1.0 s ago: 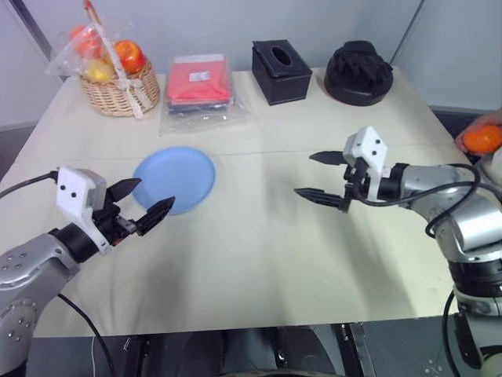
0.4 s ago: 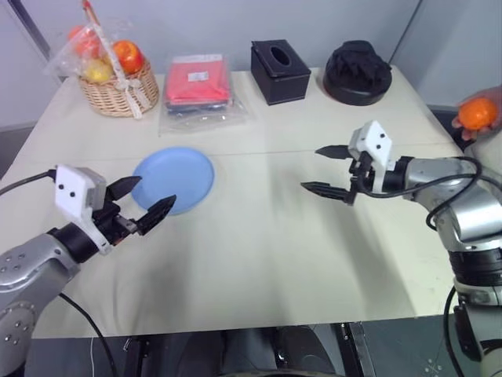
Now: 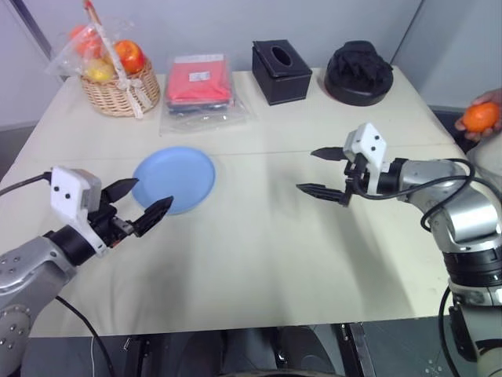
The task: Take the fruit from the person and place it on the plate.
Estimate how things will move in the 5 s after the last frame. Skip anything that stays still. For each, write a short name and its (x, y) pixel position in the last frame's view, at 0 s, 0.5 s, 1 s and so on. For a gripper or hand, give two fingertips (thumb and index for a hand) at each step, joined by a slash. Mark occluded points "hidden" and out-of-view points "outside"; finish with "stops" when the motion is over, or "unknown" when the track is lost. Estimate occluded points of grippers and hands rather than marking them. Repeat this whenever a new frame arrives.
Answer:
orange fruit: (481, 117) (470, 116) (325, 98) (283, 96) (282, 93) (280, 87) (279, 87) (278, 87) (222, 146) (185, 173) (182, 178)
left gripper: (139, 179)/(173, 196) (139, 175)/(174, 193) (135, 168)/(171, 186) (134, 167)/(172, 184) (137, 168)/(174, 185) (137, 169)/(174, 186) (136, 170)/(174, 187) (135, 171)/(173, 188) (120, 177)/(159, 193) (111, 186)/(151, 200) (106, 192)/(147, 205)
right gripper: (311, 153)/(296, 185) (311, 153)/(296, 185) (307, 154)/(293, 185) (306, 123)/(283, 148) (311, 108)/(283, 118) (294, 96)/(267, 105) (289, 89)/(260, 100) (284, 82)/(253, 94) (223, 140)/(204, 159) (185, 166)/(171, 187) (182, 171)/(170, 192)
human hand: (475, 103)/(458, 126) (467, 102)/(447, 126) (332, 84)/(301, 110) (291, 81)/(256, 108) (293, 77)/(253, 107) (291, 71)/(250, 102) (297, 70)/(245, 97) (303, 68)/(240, 91) outside outside outside

